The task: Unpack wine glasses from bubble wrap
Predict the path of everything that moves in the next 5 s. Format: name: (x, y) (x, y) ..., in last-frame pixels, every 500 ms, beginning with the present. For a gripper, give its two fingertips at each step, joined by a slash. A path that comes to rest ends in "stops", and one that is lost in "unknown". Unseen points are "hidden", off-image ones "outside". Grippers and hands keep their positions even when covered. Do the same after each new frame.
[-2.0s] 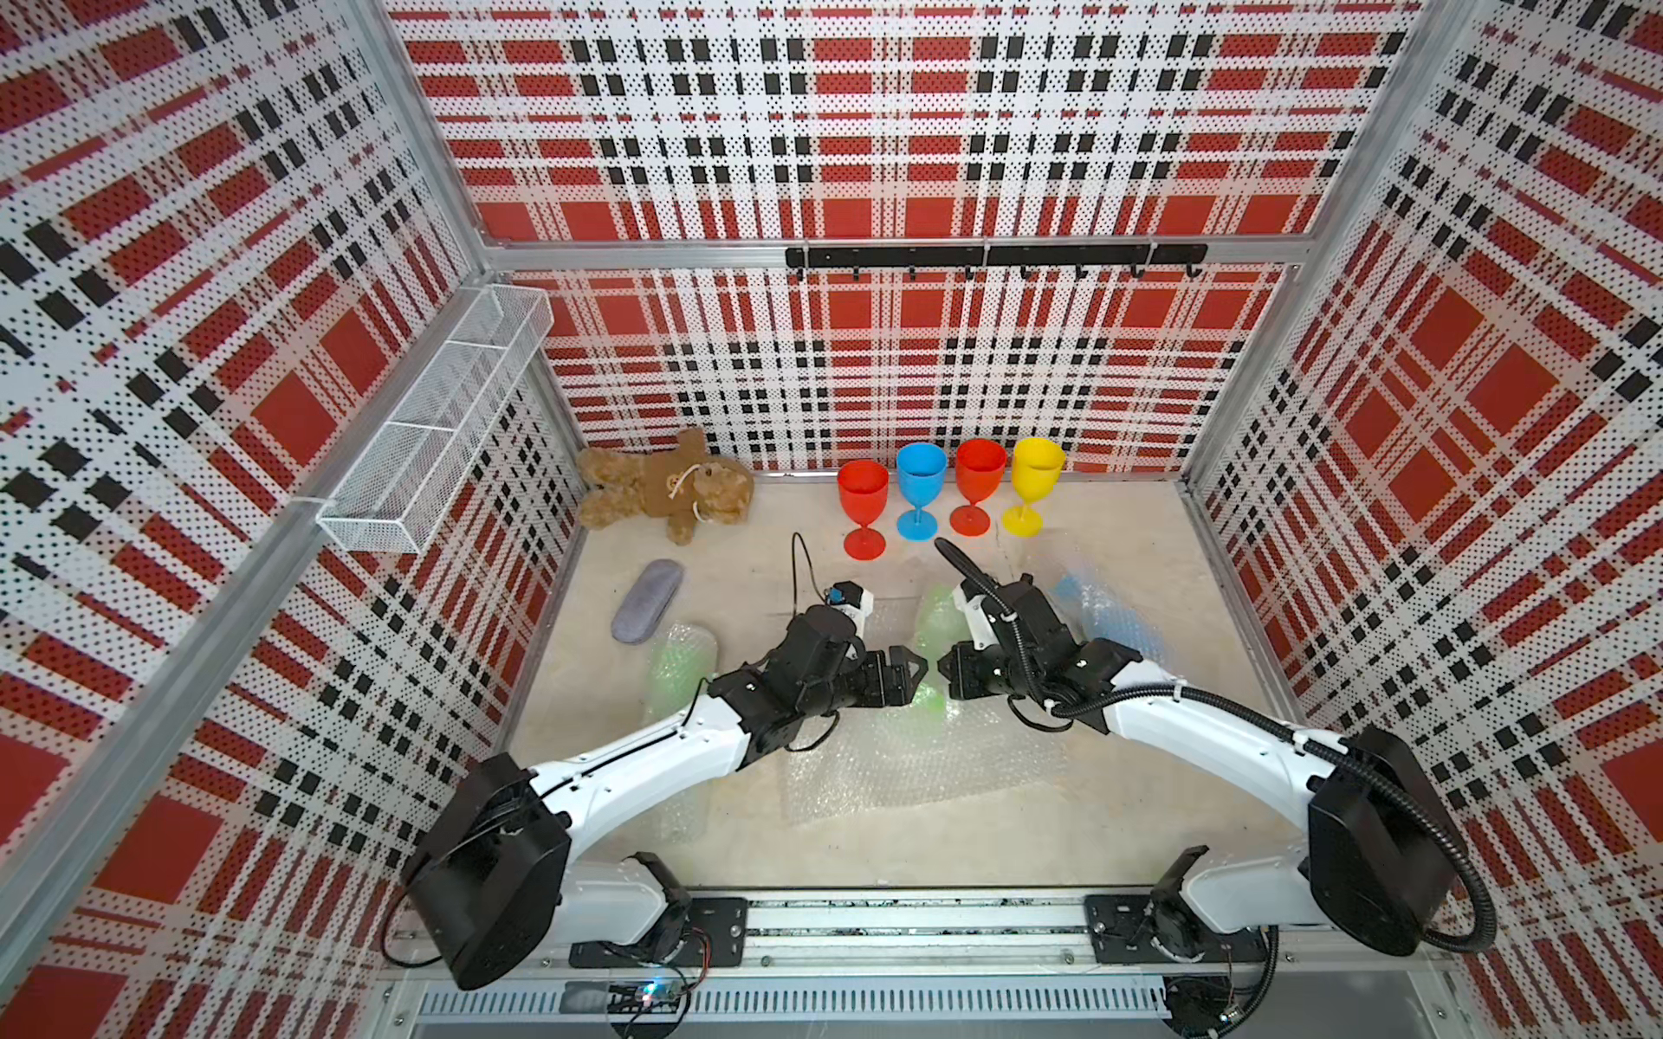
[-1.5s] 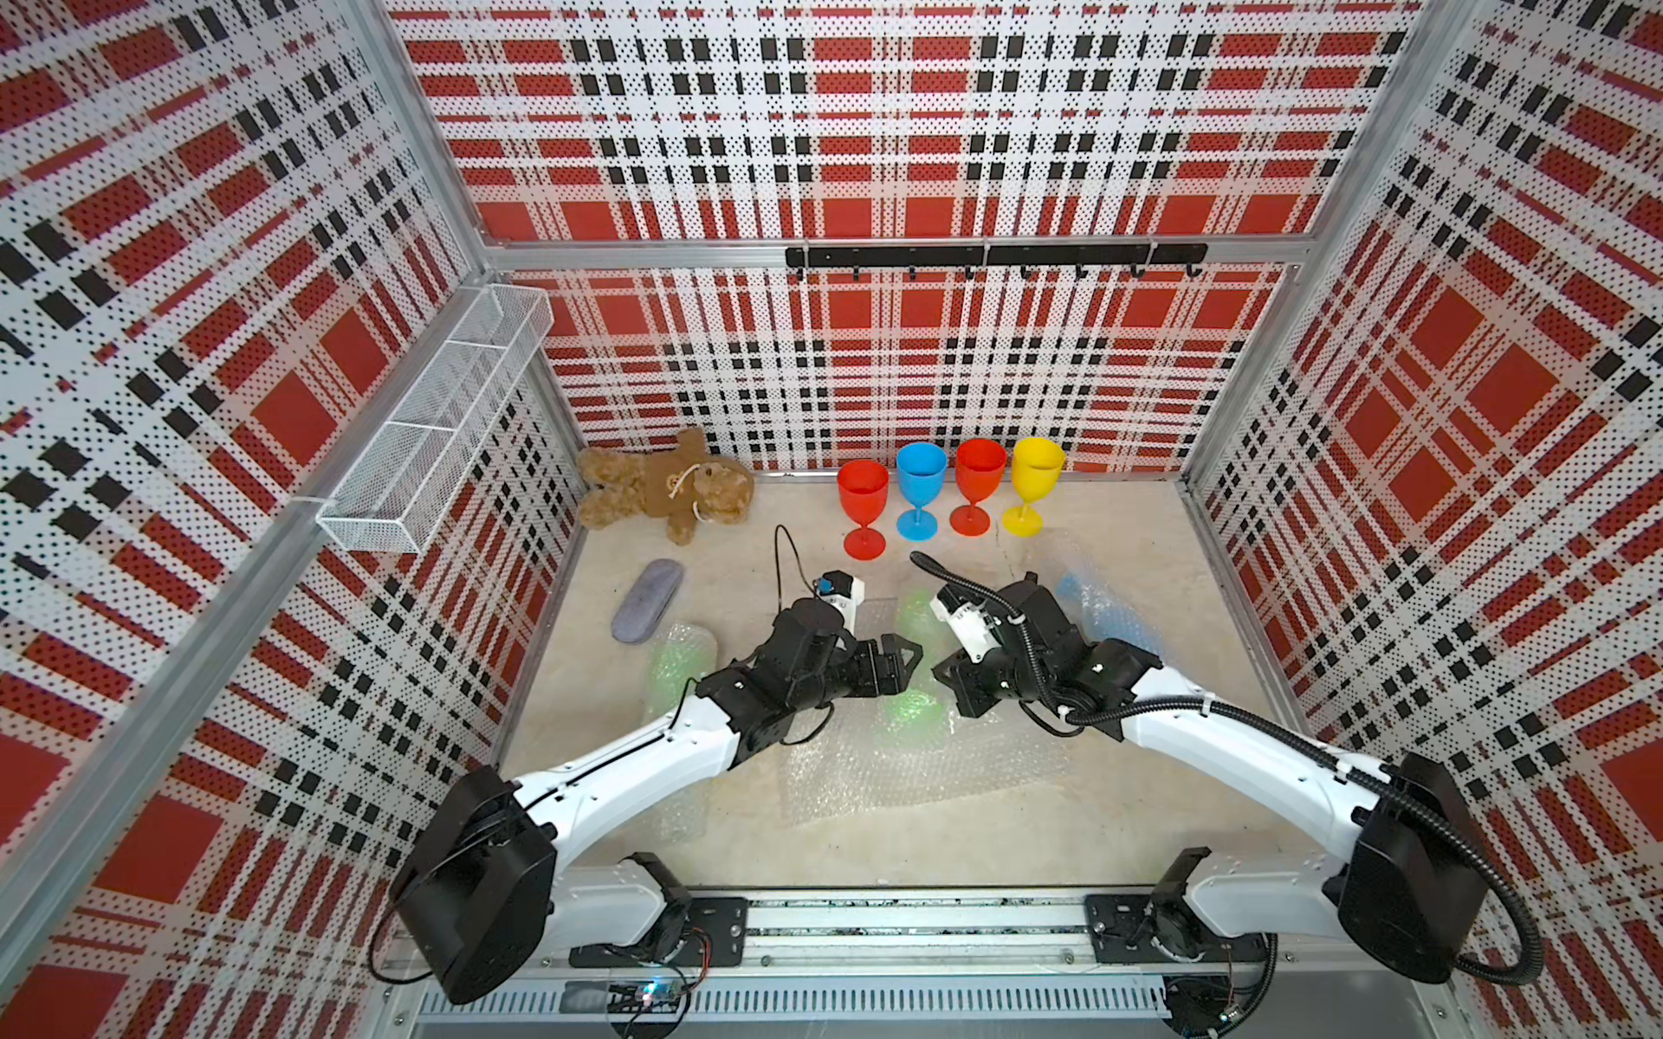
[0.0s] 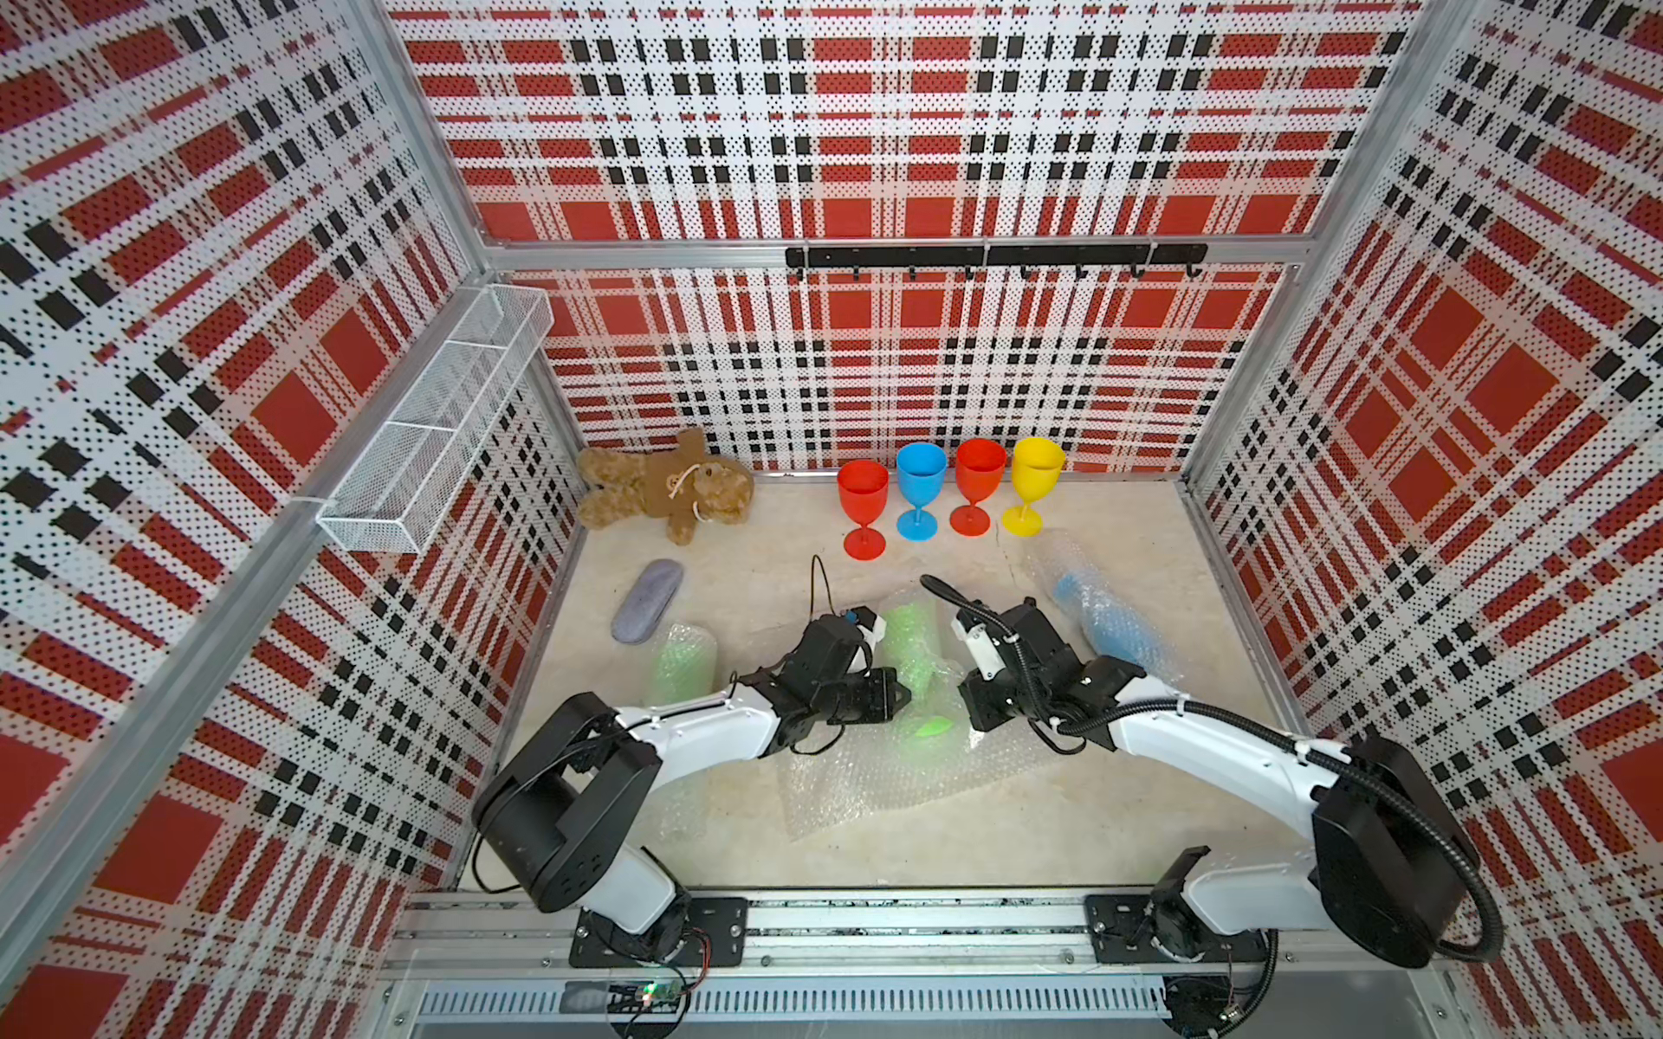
robot's left gripper: (906, 696)/(908, 696) (899, 694)/(901, 694) (876, 700)/(878, 699) (849, 702)/(878, 696) (815, 639)/(855, 633) (934, 656)/(963, 660) (868, 686)/(900, 687) (844, 701)/(876, 702) (839, 690)/(873, 691) (811, 621)/(858, 619) (782, 609)/(828, 607)
robot's right gripper: (964, 690)/(966, 689) (986, 680)/(988, 679) (999, 681)/(1001, 681) (1013, 676)/(1015, 676) (1007, 647)/(1035, 650) (1004, 620)/(1006, 619) (943, 638)/(956, 635) (982, 632)/(994, 633) (985, 656)/(1008, 658) (937, 583)/(986, 577) (901, 626)/(960, 616)

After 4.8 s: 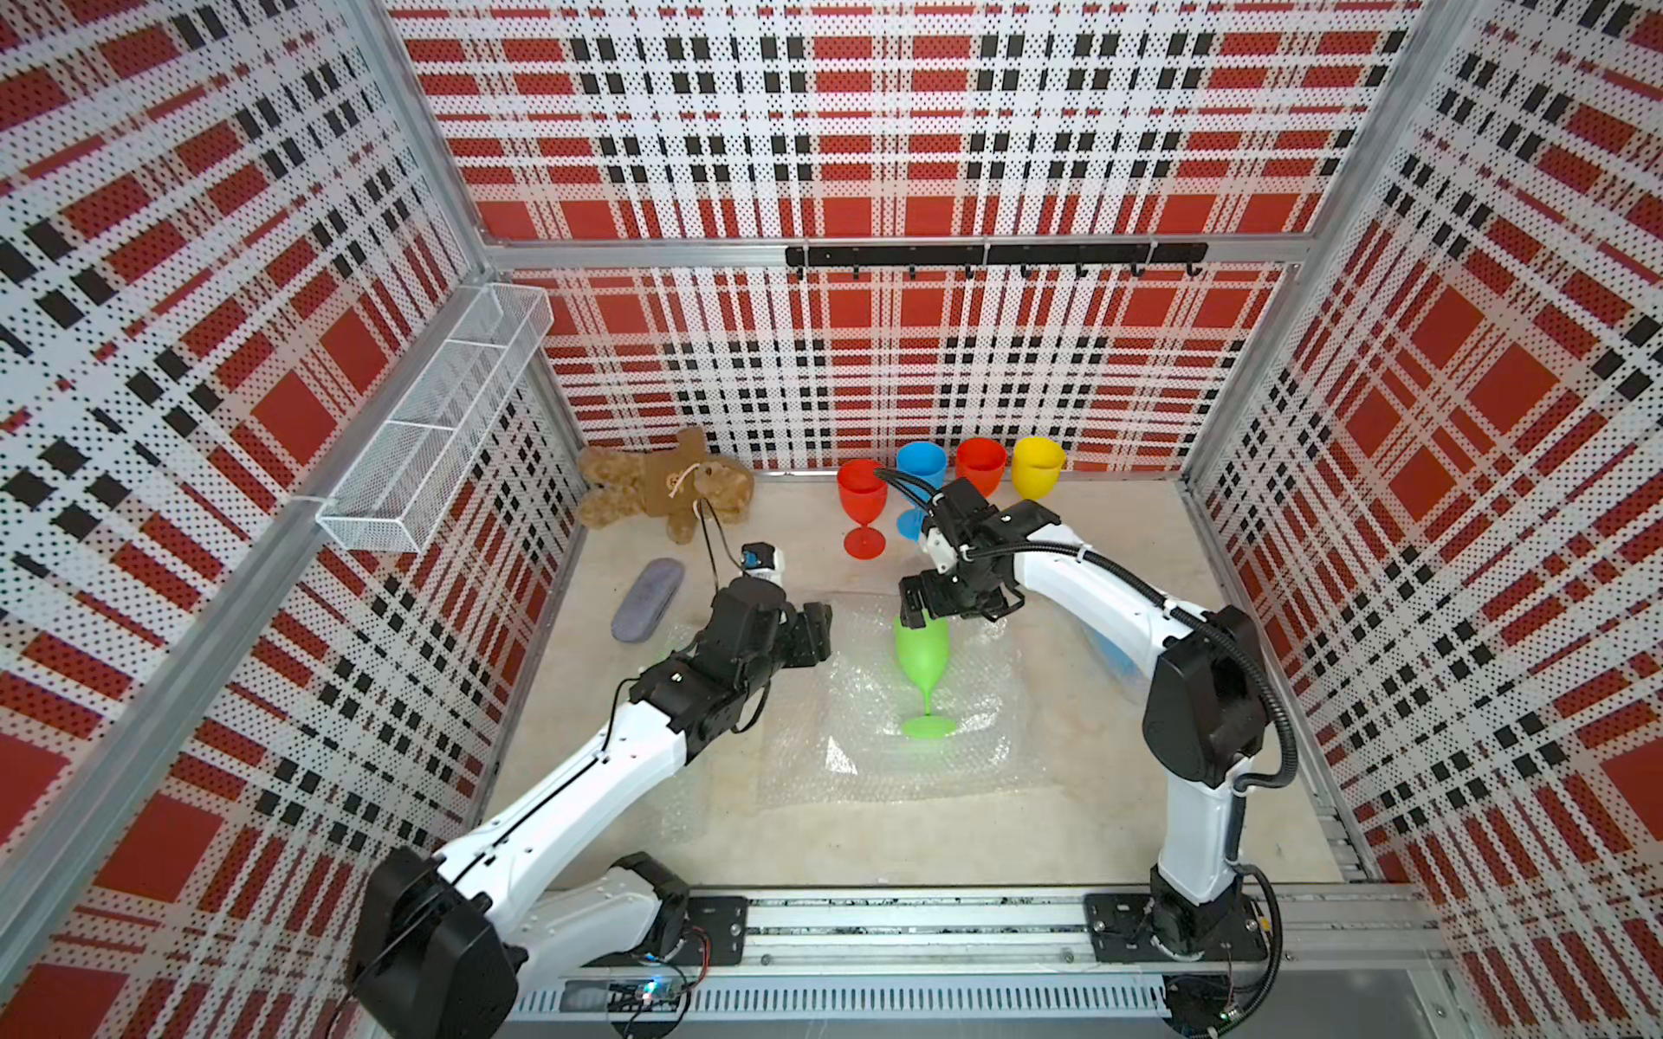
green wine glass: (922, 665) (926, 663) (930, 660) (923, 638) (915, 612) (884, 579) (819, 544) (797, 519) stops
robot's left gripper: (785, 616)/(831, 613) (783, 607)/(828, 604) (782, 607)/(827, 604) (790, 612)/(837, 612) (849, 614)/(887, 633) (733, 583)/(787, 591) (701, 600)/(760, 602) stops
robot's right gripper: (904, 621)/(963, 612) (891, 649)/(948, 641) (893, 650)/(940, 644) (897, 574)/(940, 567) (877, 587)/(910, 578) (858, 554)/(885, 527) (785, 535)/(814, 503) (768, 505)/(800, 476) stops

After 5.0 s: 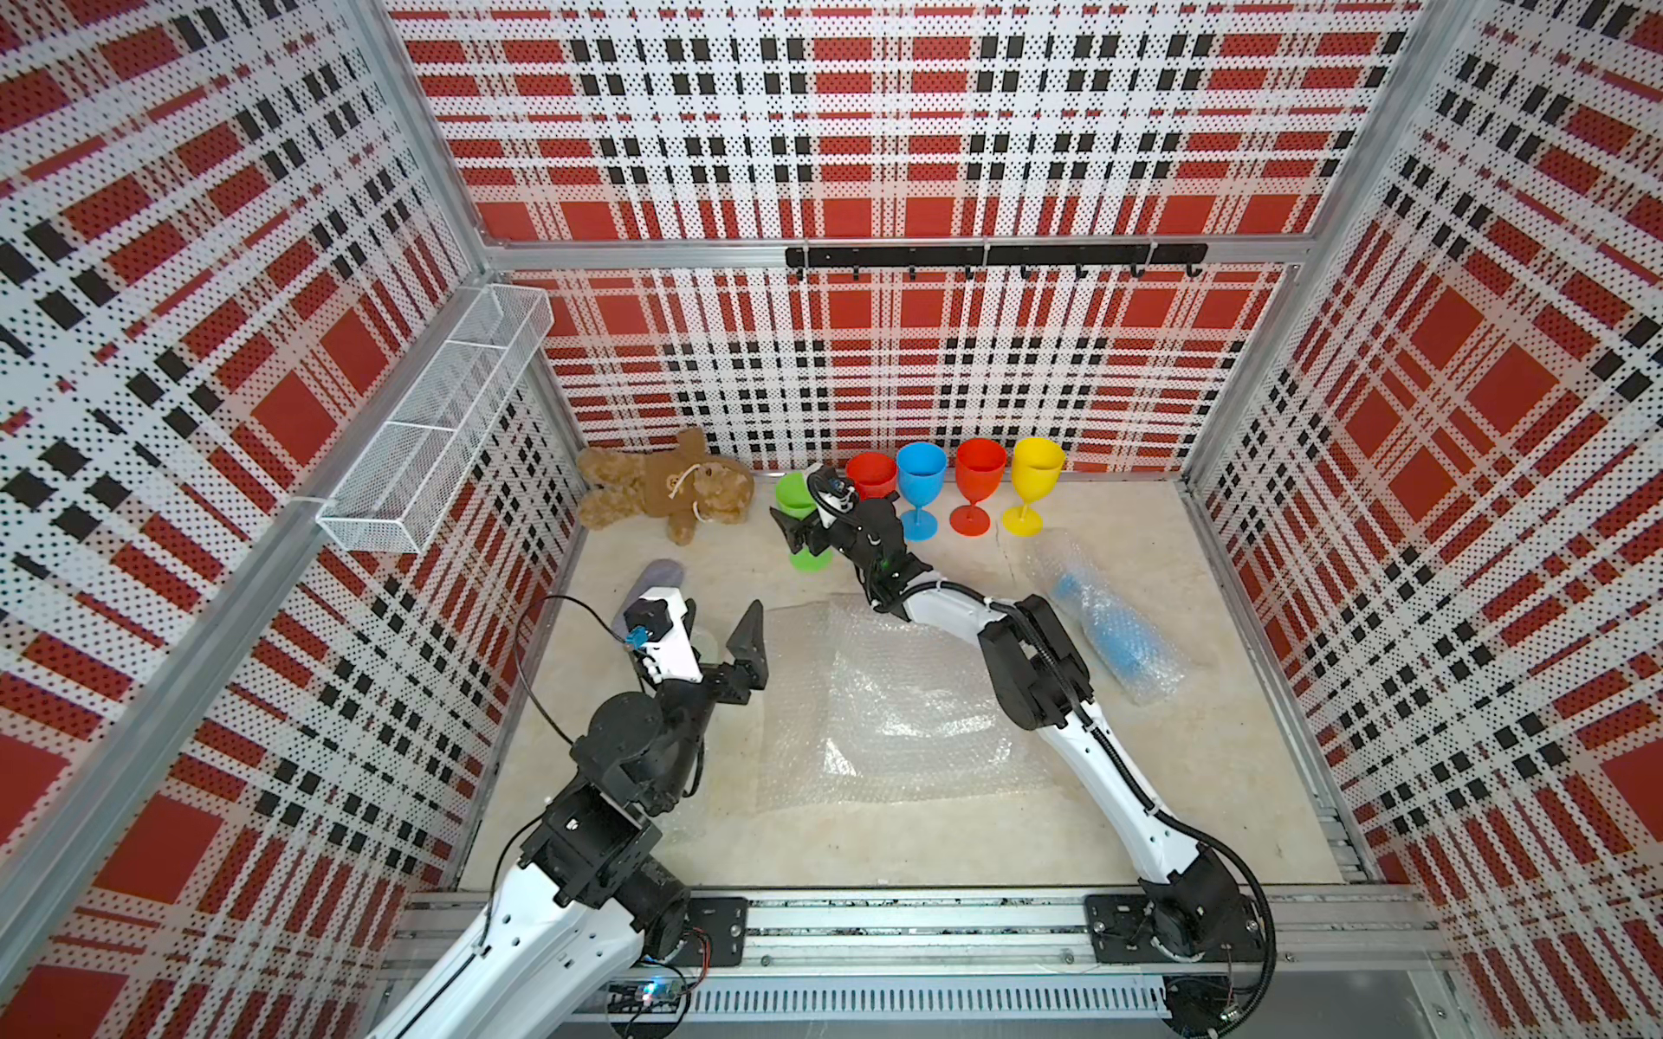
blue wine glass: (1115, 631) (1115, 631) hidden (1115, 631) (1115, 631) (1115, 631) (1128, 649) (1115, 648) (1062, 625) (931, 618) (870, 656)
clear bubble wrap sheet: (1110, 623) (1110, 623) (1110, 623) (1110, 623) (1110, 623) (1110, 623) (1128, 639) (1117, 636) (1062, 609) (930, 602) (870, 647)
robot's left gripper: (697, 602)/(761, 605) (693, 601)/(757, 601) (706, 580)/(767, 580) (766, 580)/(823, 586) stops
robot's right gripper: (770, 510)/(811, 478) (766, 477)/(811, 440) (817, 407)/(890, 380) (984, 519)/(1060, 508) (1055, 613)/(1121, 601) (1066, 610)/(1118, 599) (1092, 598)/(1151, 624) (1083, 618)/(1132, 636) (1077, 561)/(1121, 573) (910, 604)/(956, 607) (883, 627)/(939, 629)

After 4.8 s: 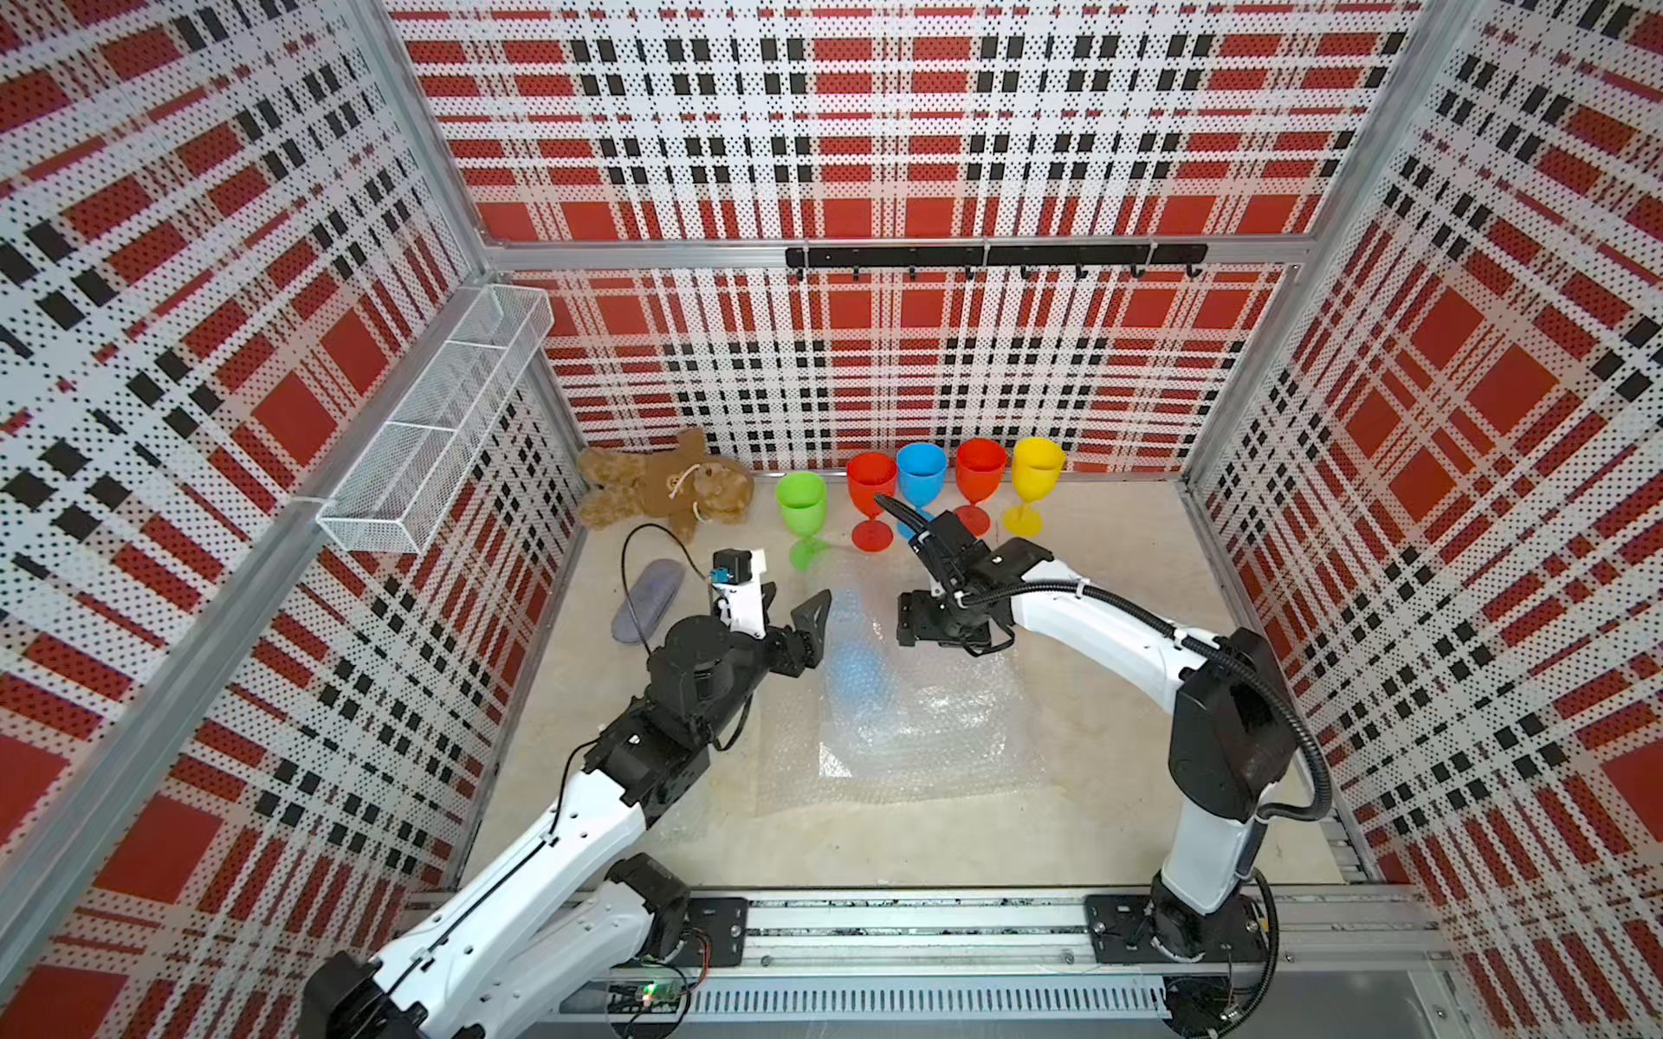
blue wine glass: (855, 657) (885, 657) (883, 667) (891, 662) (903, 667) (916, 672) (917, 673) (913, 673) stops
clear bubble wrap sheet: (855, 647) (885, 649) (883, 657) (891, 655) (903, 659) (916, 664) (917, 665) (911, 667) stops
robot's left gripper: (774, 586)/(827, 594) (772, 585)/(825, 593) (773, 586)/(826, 594) (773, 586)/(826, 594) (772, 586)/(825, 594) (772, 587)/(825, 594) (814, 610)/(863, 618) (871, 645)/(917, 659) (887, 680)/(916, 691) (890, 684)/(902, 688) (891, 683)/(892, 684)
robot's right gripper: (899, 634)/(950, 637) (873, 622)/(932, 621) (858, 652)/(905, 650) (870, 642)/(907, 647) (929, 637)/(973, 639) (903, 642)/(960, 641) (952, 657)/(967, 659) (931, 677)/(942, 679) (927, 674)/(936, 676) (925, 674)/(939, 677) (899, 683)/(926, 683)

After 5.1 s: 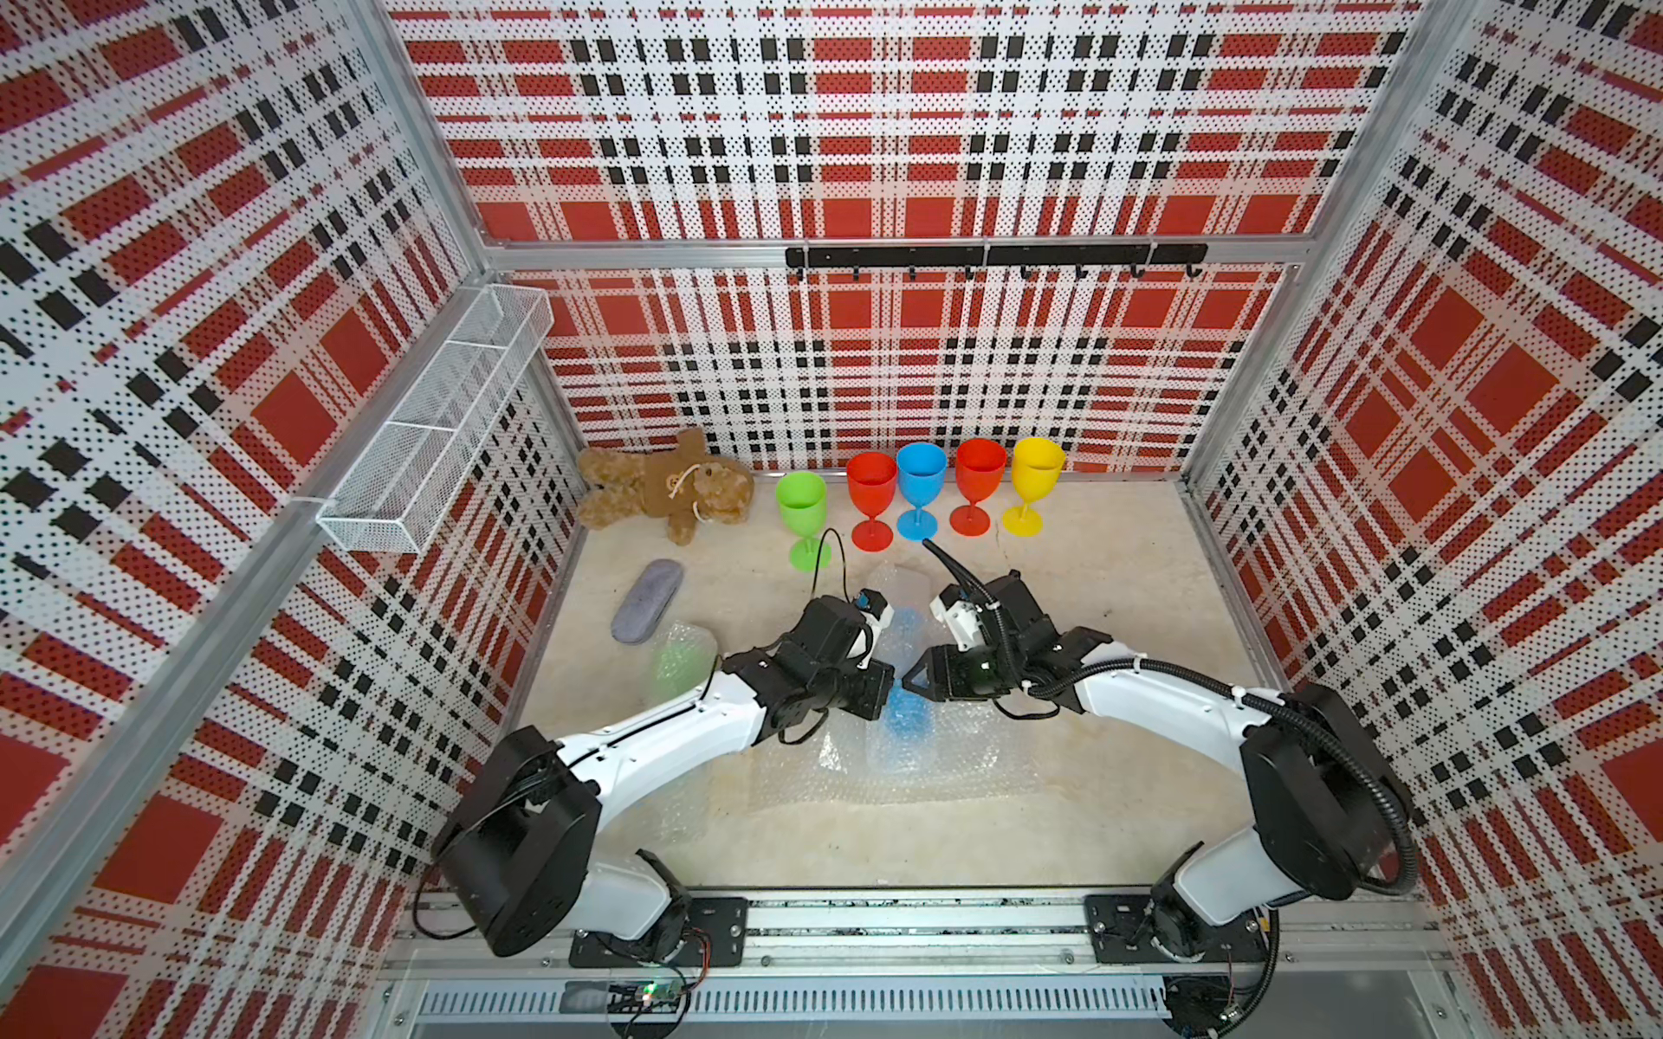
robot's left gripper: (891, 684)/(893, 684) (885, 684)/(886, 684) (867, 677)/(869, 678) (855, 676)/(857, 677) (832, 673)/(834, 674) (832, 678)/(834, 678) (835, 661)/(838, 661) (835, 664)/(837, 664) (822, 662)/(824, 662) (826, 675)/(829, 675) (804, 681)/(816, 681)
robot's right gripper: (902, 685)/(926, 686) (914, 679)/(916, 679) (915, 677)/(917, 677) (921, 679)/(923, 679) (959, 686)/(961, 686) (962, 672)/(979, 673) (894, 662)/(938, 651) (922, 659)/(931, 657) (991, 662)/(1009, 663) (1039, 615)/(1078, 619) (970, 633)/(984, 633)

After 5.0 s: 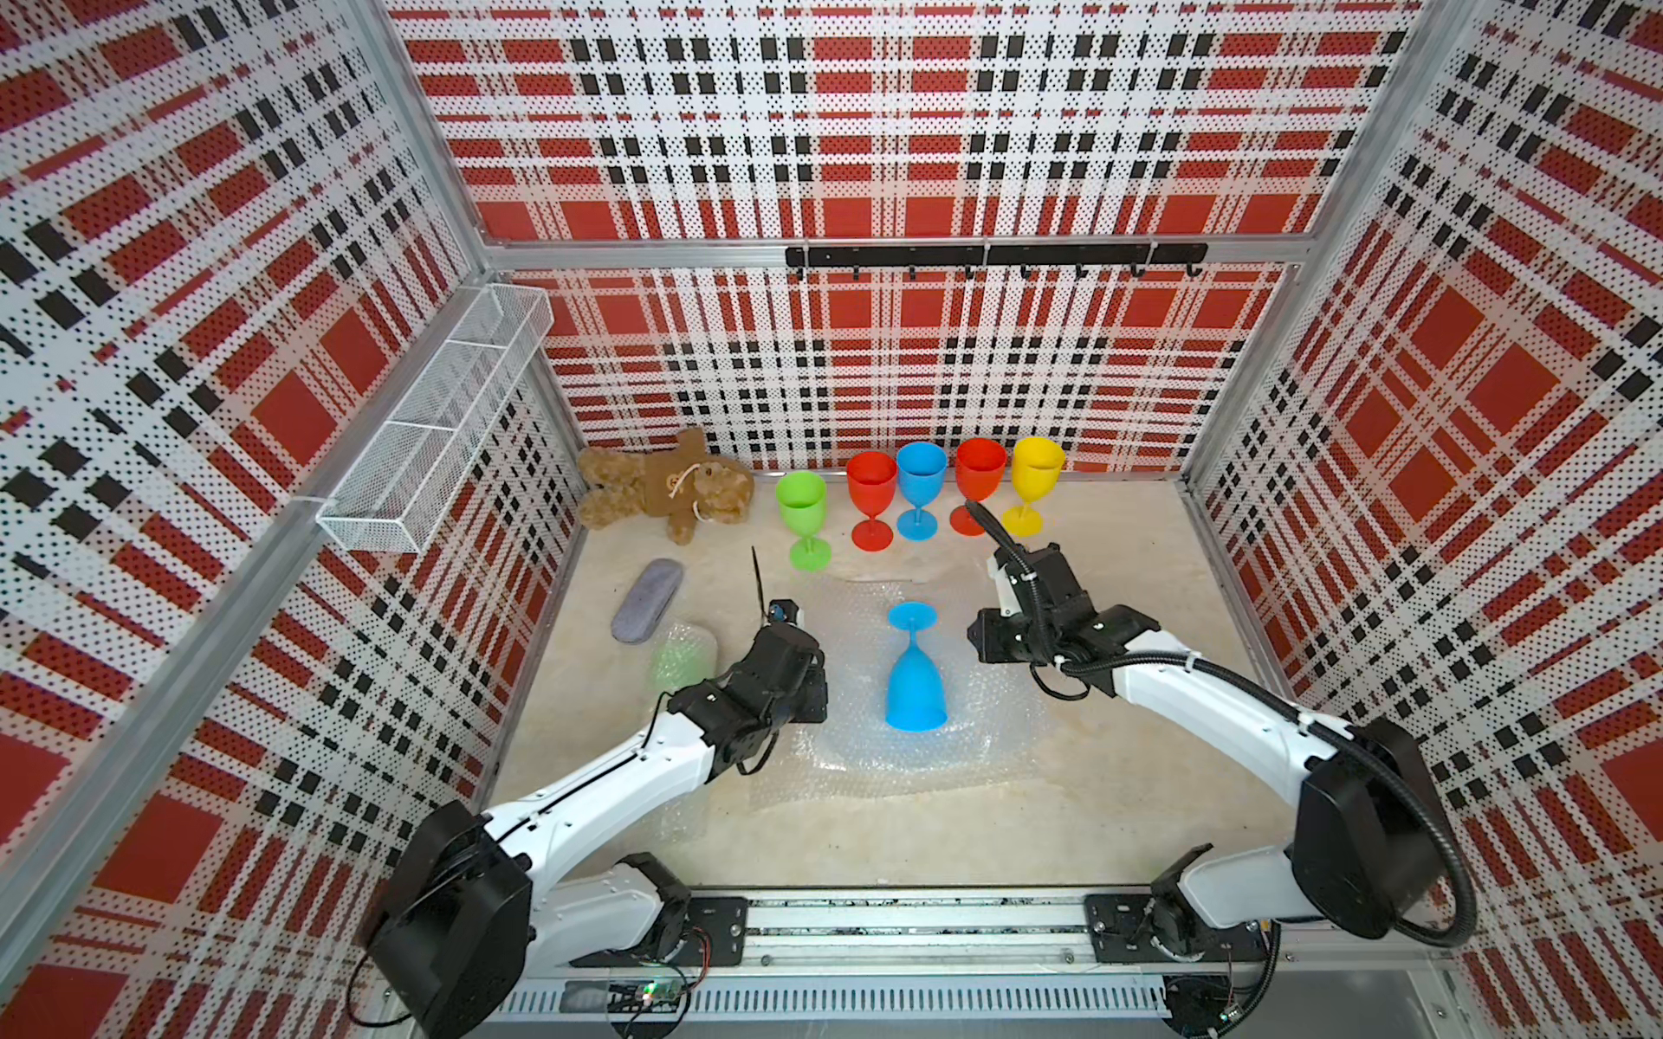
blue wine glass: (915, 673) (915, 673) (915, 673) (917, 673) (924, 668) (913, 631) (912, 648) (912, 652) (907, 618) (899, 613) (902, 605)
robot's left gripper: (804, 681)/(816, 681) (776, 677)/(814, 676) (753, 642)/(799, 637) (738, 619)/(785, 614) (738, 610)/(785, 608) (803, 570)/(854, 606) (840, 570)/(874, 609) (872, 594)/(874, 597) (842, 591)/(845, 593) stops
robot's right gripper: (970, 633)/(984, 633) (976, 648)/(1009, 650) (921, 625)/(978, 619) (882, 684)/(946, 690) (898, 696)/(950, 689) (897, 673)/(937, 646) (899, 700)/(929, 666) (899, 706)/(928, 670) (935, 674)/(977, 618) (924, 655)/(958, 586) (905, 642)/(937, 573)

